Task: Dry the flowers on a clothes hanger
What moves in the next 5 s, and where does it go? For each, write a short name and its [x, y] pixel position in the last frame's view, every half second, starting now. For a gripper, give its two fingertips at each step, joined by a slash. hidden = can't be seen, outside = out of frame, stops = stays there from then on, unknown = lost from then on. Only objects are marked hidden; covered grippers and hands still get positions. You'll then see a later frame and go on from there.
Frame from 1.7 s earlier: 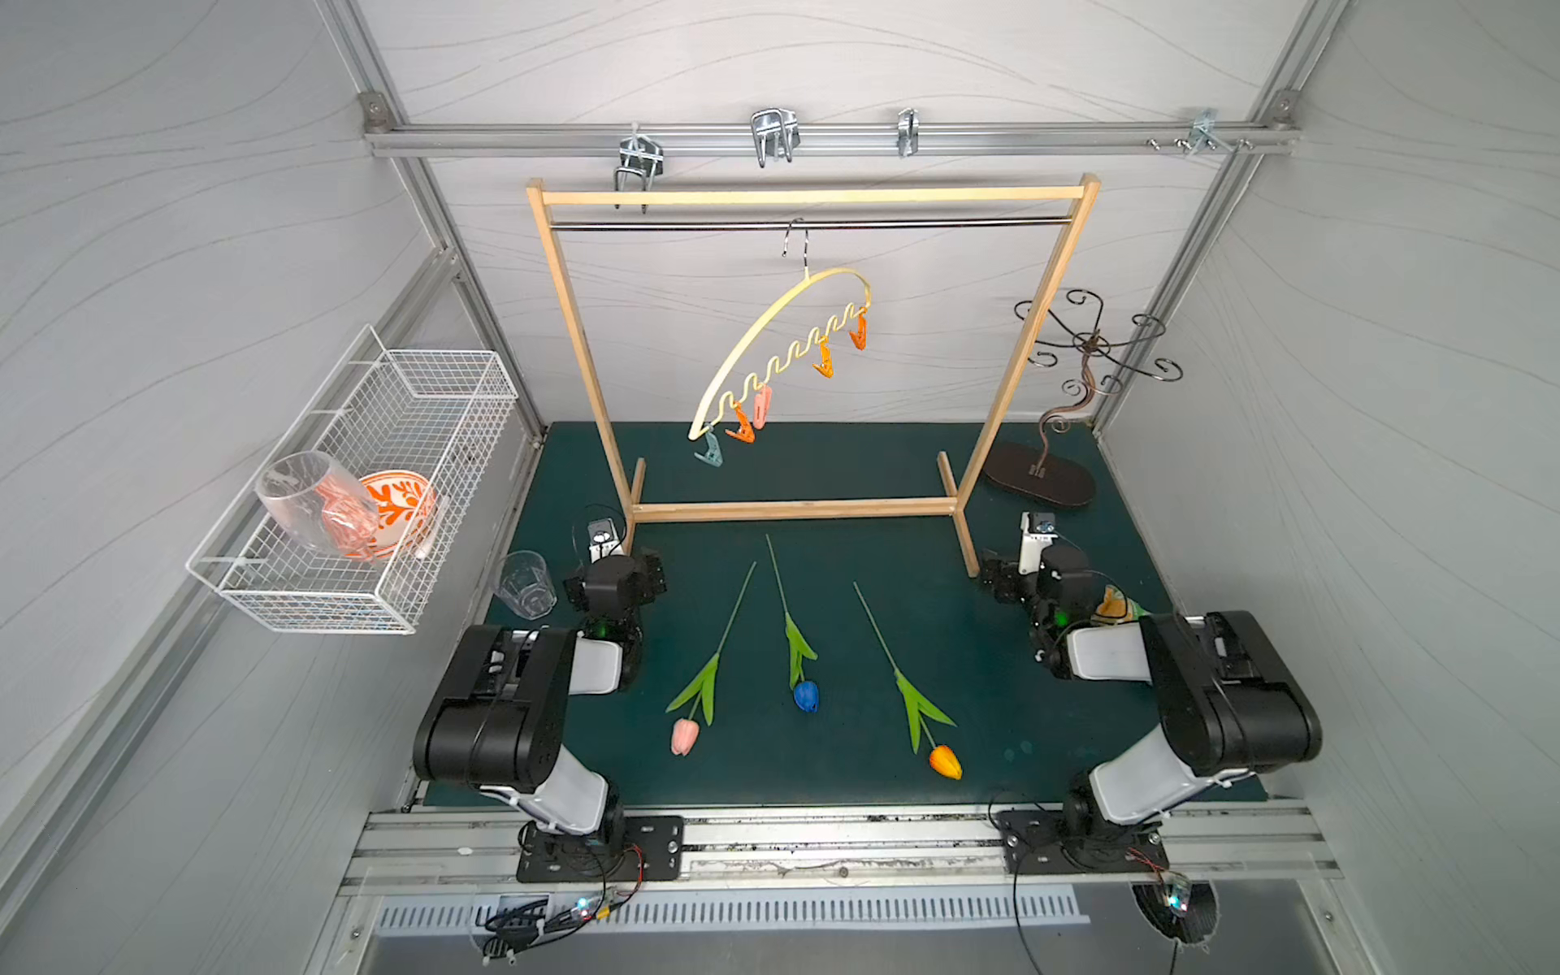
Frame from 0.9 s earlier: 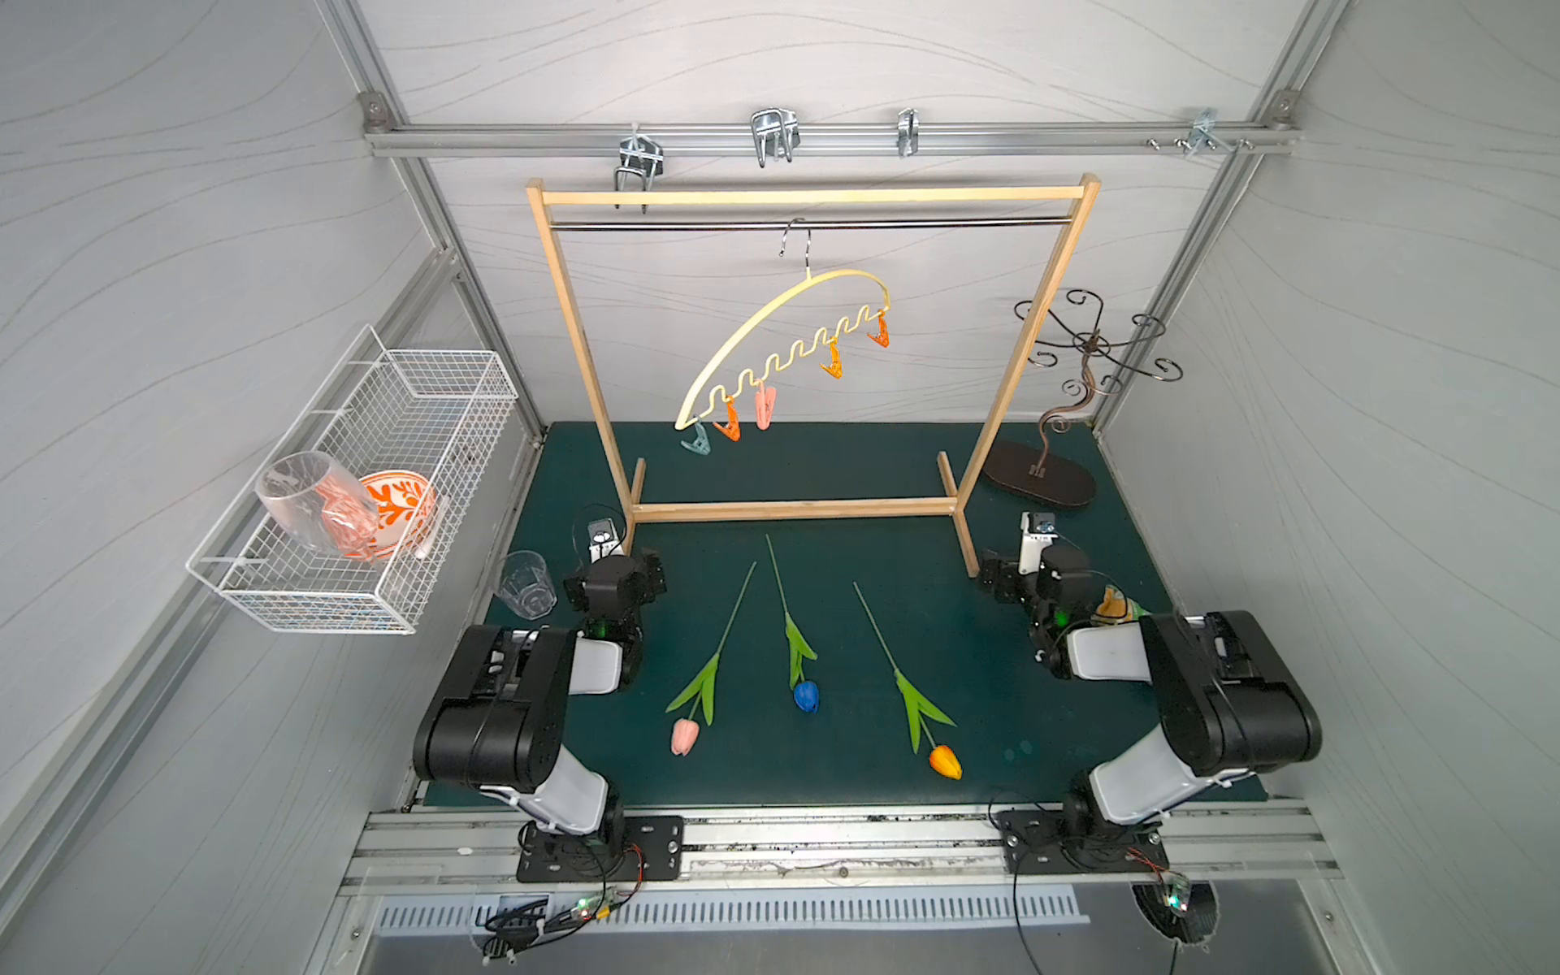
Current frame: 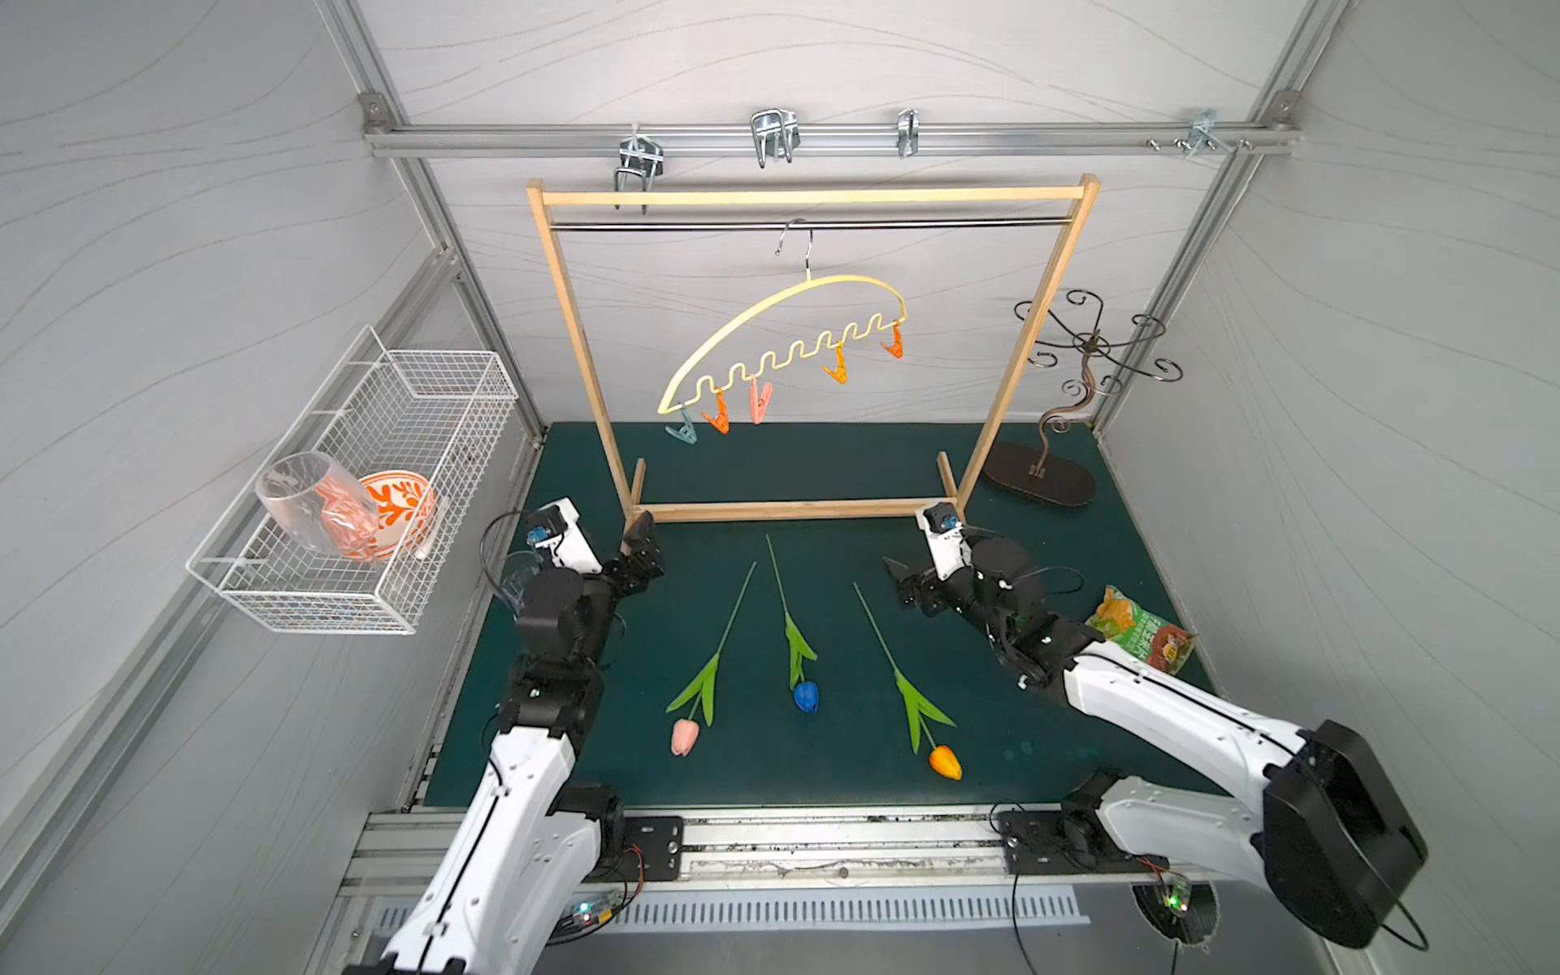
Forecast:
orange tulip: [912, 695] [912, 695] [912, 695] [912, 695] [912, 695] [912, 695] [912, 695] [915, 691] [909, 674] [898, 652] [904, 629]
left gripper: [643, 514]/[656, 541] [662, 552]/[678, 579] [676, 589]/[696, 615] [679, 593]/[699, 619] [691, 585]/[715, 613] [696, 588]/[722, 615] [697, 590]/[724, 617] [699, 586]/[724, 613] [692, 552]/[717, 568] [681, 508]/[707, 508] [689, 467]/[713, 474]
right gripper: [904, 600]/[887, 561] [937, 585]/[928, 553] [960, 582]/[957, 555] [928, 618]/[924, 593] [900, 636]/[899, 613] [886, 655]/[891, 637] [887, 673]/[899, 661] [891, 673]/[902, 665] [887, 651]/[894, 642] [880, 621]/[883, 609] [894, 602]/[896, 589]

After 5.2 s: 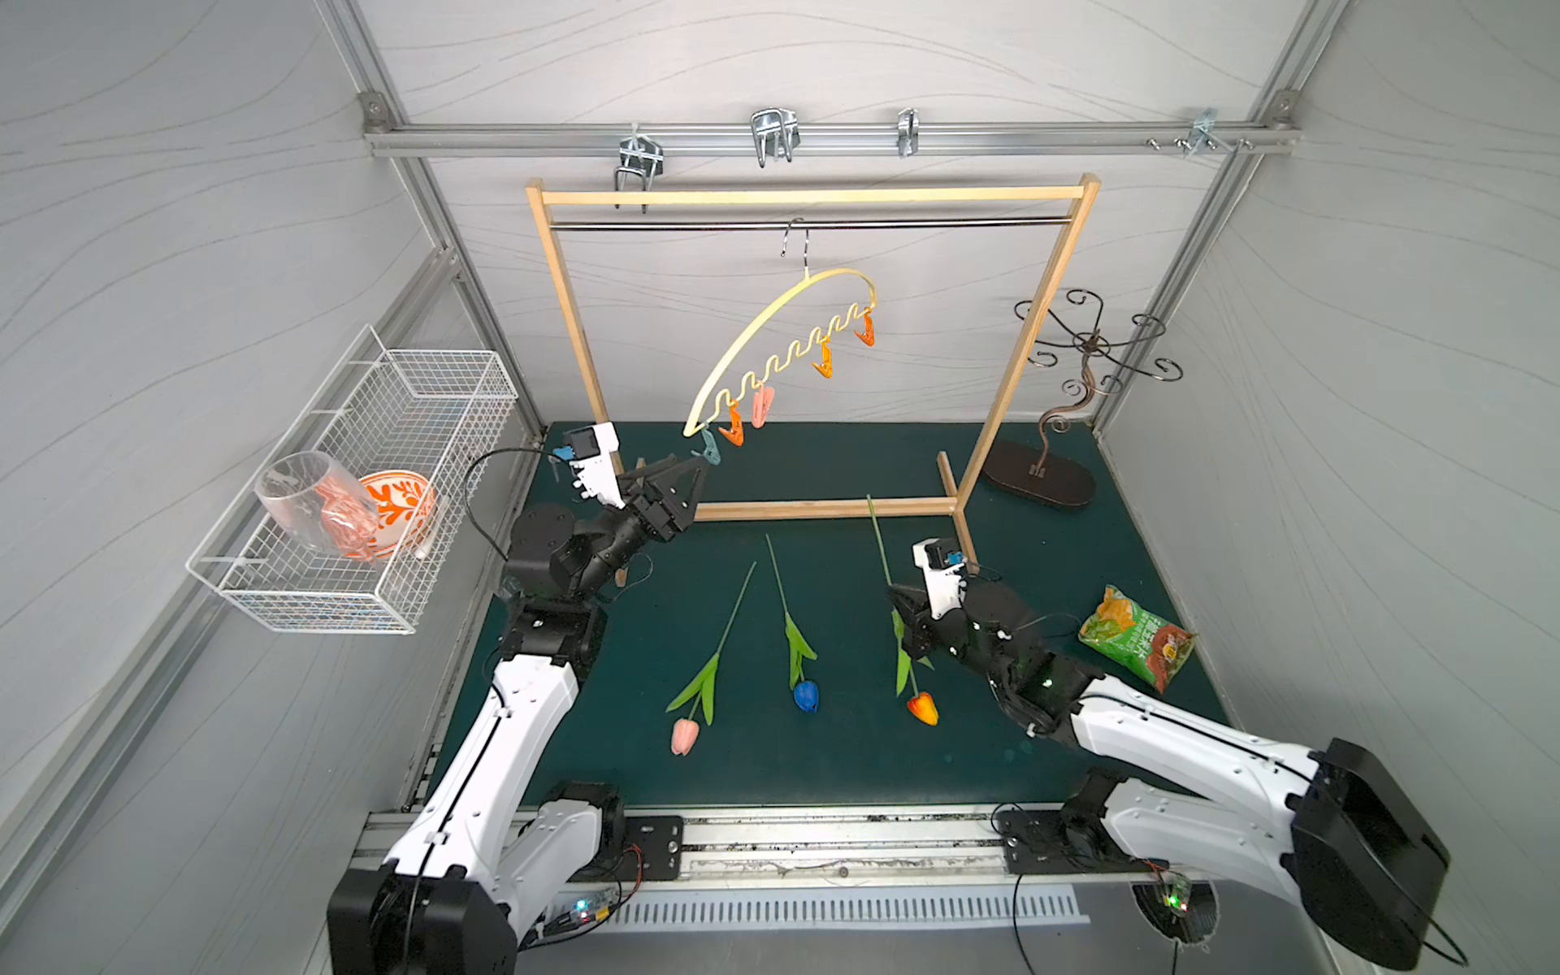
teal clothes clip: [707, 448] [751, 456] [807, 473] [895, 444] [895, 422] [873, 453] [873, 453] [877, 436] stops
left gripper: [687, 453]/[709, 463] [739, 436]/[753, 446] [799, 456]/[817, 468] [797, 444]/[826, 458] [860, 429]/[882, 441] [877, 439]/[897, 448] [880, 436]/[899, 446] [880, 431]/[899, 444] [887, 435]/[906, 446] stops

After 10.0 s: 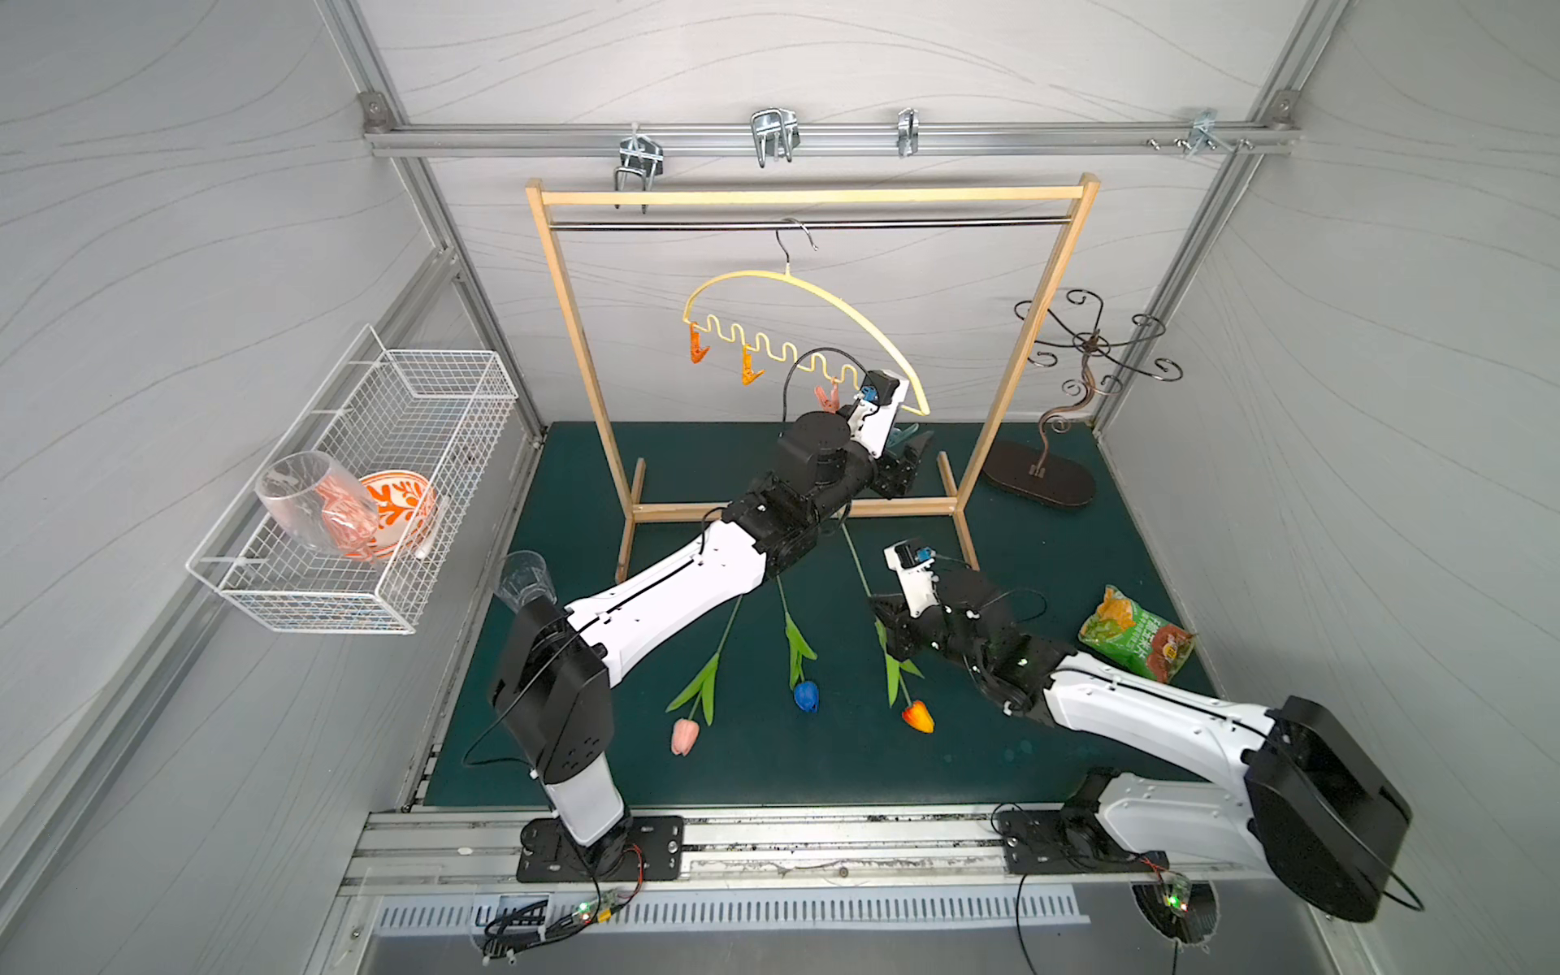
orange tulip: [890, 643] [890, 643] [890, 643] [890, 643] [890, 643] [892, 612] [895, 597] [899, 595] stops
right gripper: [868, 604]/[873, 595] [868, 604]/[873, 595] [868, 604]/[873, 595] [868, 604]/[873, 595] [868, 604]/[873, 595] [882, 565]/[887, 556] [890, 548]/[895, 539] [895, 544]/[899, 534] stops

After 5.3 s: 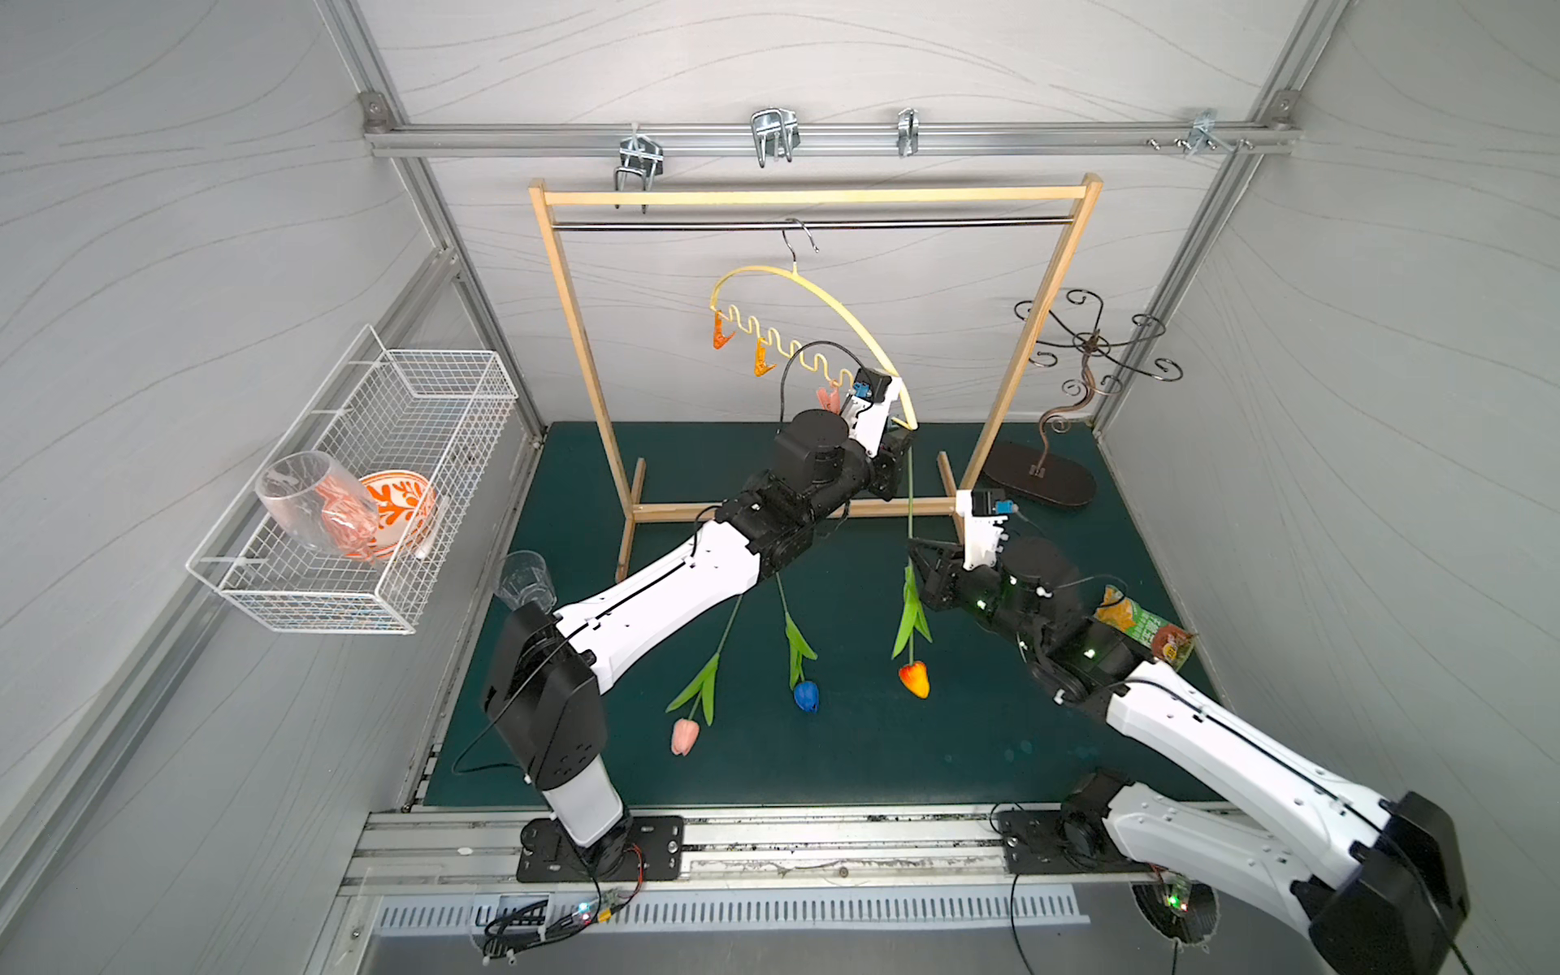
orange tulip: [912, 597] [896, 579] [877, 563] [873, 563] [869, 563] [865, 563] [865, 560] [859, 542] [838, 519] [820, 511] [815, 500]
yellow clothes hanger with clips: [812, 351] [802, 350] [795, 349] [794, 347] [793, 345] [786, 345] [775, 346] stops
teal clothes clip: [902, 444] [897, 435] [890, 424] [889, 424] [888, 424] [883, 424] [872, 420] [861, 423] [845, 439] [831, 445] [831, 438]
wooden clothes rack: [814, 373] [800, 373] [785, 373] [784, 373] [783, 373] [782, 373] [779, 373] [780, 373] [784, 373] [781, 373] [793, 373]
left gripper: [902, 429]/[916, 434] [893, 419]/[906, 427] [885, 412]/[899, 419] [884, 412]/[899, 418] [883, 412]/[899, 417] [881, 413]/[902, 419] [876, 421]/[906, 427] [859, 441]/[889, 445] [804, 492]/[828, 501] [717, 565]/[735, 589] [690, 597]/[708, 622]
right gripper: [909, 548]/[914, 539] [896, 537]/[902, 527] [877, 519]/[885, 509] [873, 518]/[879, 509] [869, 517]/[874, 508] [865, 516]/[869, 507] [863, 512]/[869, 503] [869, 510]/[875, 497] [869, 545]/[871, 525] [848, 627]/[844, 595] [792, 637]/[793, 611]

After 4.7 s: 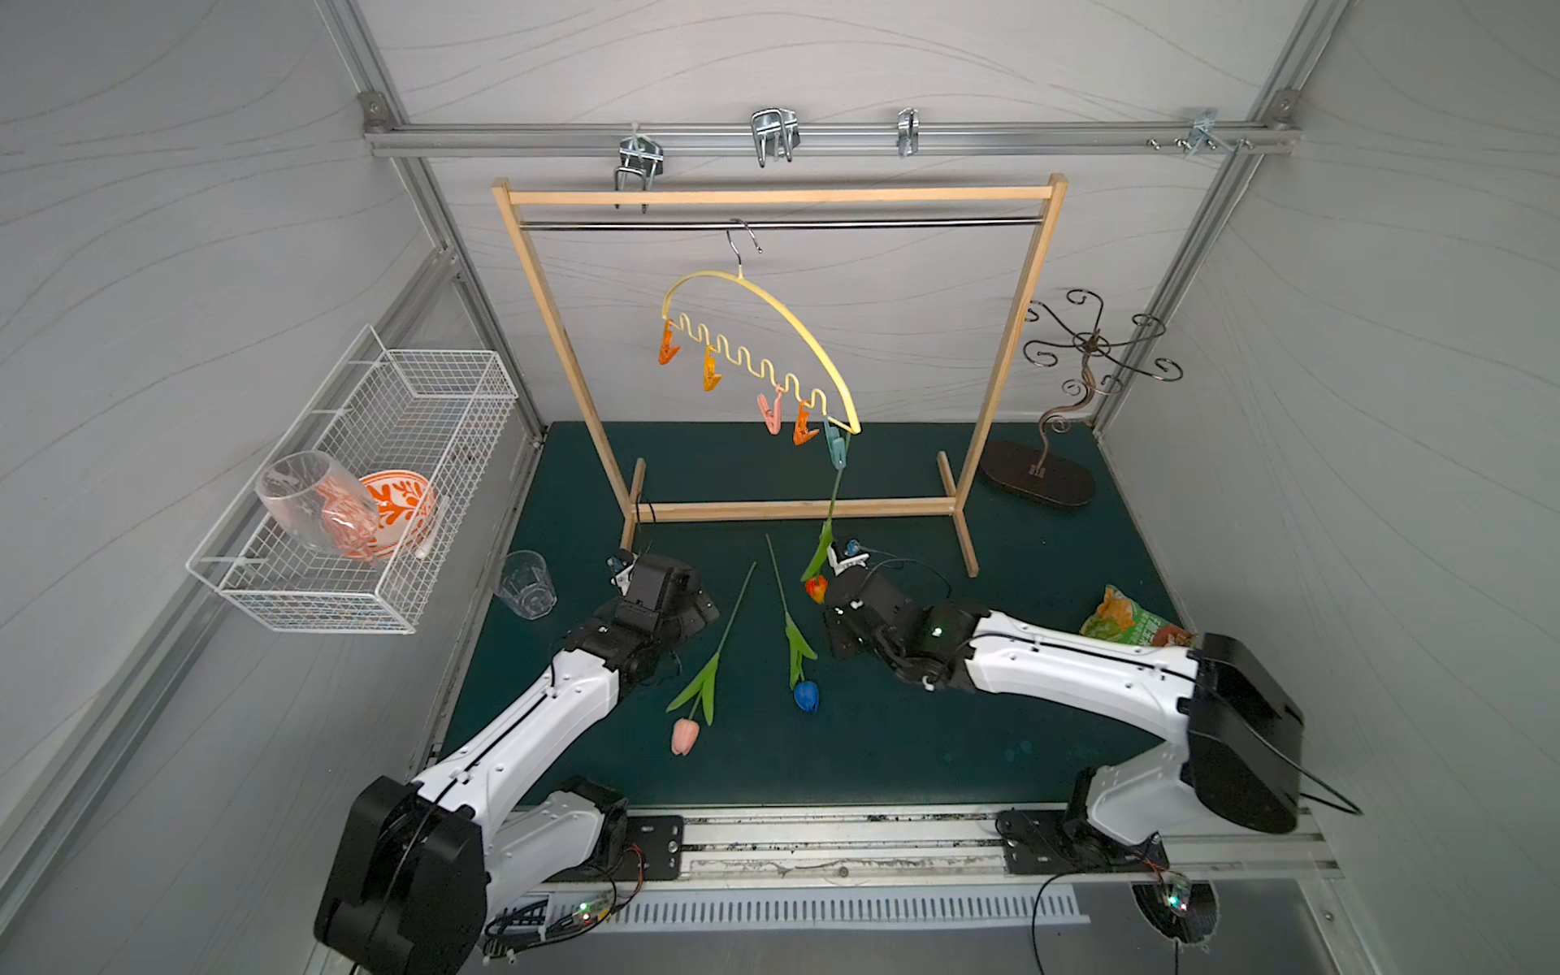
orange tulip: [824, 539] [814, 491] [824, 511] [816, 515] [819, 524] [814, 513] [823, 510] [844, 520] [862, 509] stops
blue tulip: [795, 639] [795, 638] [796, 637] [797, 636] [800, 638] [807, 648] [800, 633] [859, 609] [891, 595] [904, 576] [904, 568]
teal clothes clip: [836, 448] [828, 437] [827, 454] [816, 458] [821, 457] [825, 449] [839, 448] [856, 437] [872, 426] stops
left gripper: [700, 590]/[717, 617] [687, 600]/[704, 624] [684, 601]/[701, 626] [682, 602]/[700, 626] [682, 602]/[700, 626] [682, 598]/[700, 623] [697, 589]/[712, 618] [729, 568]/[747, 591] [790, 481]/[811, 489] [821, 430]/[840, 440] [841, 422]/[863, 431]
right gripper: [834, 648]/[826, 617] [778, 632]/[784, 610] [779, 625]/[793, 613] [781, 623]/[796, 617] [781, 630]/[795, 624] [785, 643]/[798, 636] [779, 604]/[782, 592] [838, 567]/[845, 557] [873, 547]/[880, 540] [888, 531]/[895, 524] [890, 531]/[897, 524]

